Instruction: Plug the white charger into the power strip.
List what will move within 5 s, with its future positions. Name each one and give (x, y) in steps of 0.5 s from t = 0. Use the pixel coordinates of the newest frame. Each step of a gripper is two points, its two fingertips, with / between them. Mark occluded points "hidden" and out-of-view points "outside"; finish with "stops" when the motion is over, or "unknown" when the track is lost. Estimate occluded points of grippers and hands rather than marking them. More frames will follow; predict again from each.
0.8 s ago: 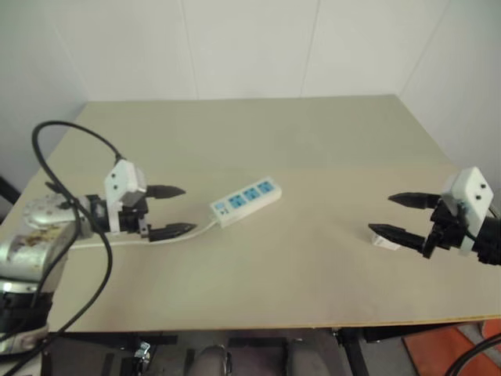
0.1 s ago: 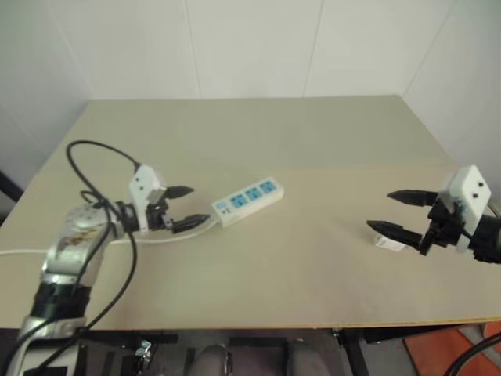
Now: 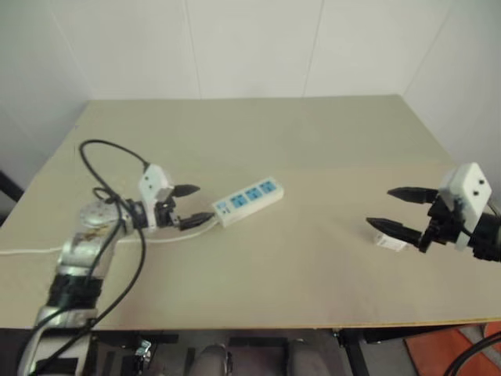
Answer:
white power strip with blue sockets: (247, 201) (247, 201) (253, 204) (270, 232) (283, 251) (287, 252) stops
white charger: (391, 240) (391, 240) (393, 241) (395, 242) (396, 242) (399, 243) (401, 243) (362, 221) (323, 200) (287, 210) (268, 228)
left gripper: (200, 188)/(215, 214) (212, 197)/(229, 222) (222, 203)/(239, 225) (238, 222)/(248, 248) (250, 235)/(255, 266) (254, 236)/(259, 266) stops
right gripper: (387, 192)/(366, 219) (383, 187)/(362, 214) (382, 184)/(360, 211) (383, 187)/(362, 214) (387, 202)/(372, 230) (387, 218)/(379, 246) (386, 231)/(383, 258) (351, 212)/(347, 232) (316, 193)/(310, 206) (281, 202)/(274, 215) (262, 219)/(255, 231)

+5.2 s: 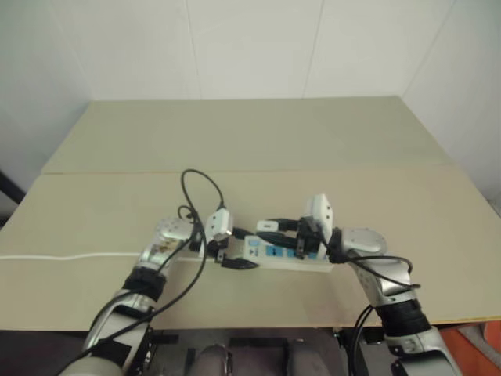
white power strip with blue sockets: (289, 253) (289, 253) (287, 252) (288, 253) (287, 255) (282, 254) (278, 254) (278, 254) (278, 255) (279, 255) (280, 249)
left gripper: (255, 236)/(259, 266) (255, 236)/(259, 266) (253, 235)/(258, 265) (255, 236)/(259, 266) (253, 237)/(257, 268) (249, 238)/(253, 268) (245, 239)/(250, 269) (245, 239)/(250, 269) (245, 240)/(250, 269) (243, 238)/(248, 270) (234, 219)/(234, 255)
right gripper: (262, 222)/(256, 233) (264, 220)/(258, 233) (263, 219)/(256, 231) (265, 222)/(259, 234) (265, 224)/(259, 237) (261, 226)/(255, 239) (257, 228)/(252, 242) (260, 229)/(256, 249) (263, 229)/(259, 256) (275, 230)/(273, 262) (318, 222)/(314, 253)

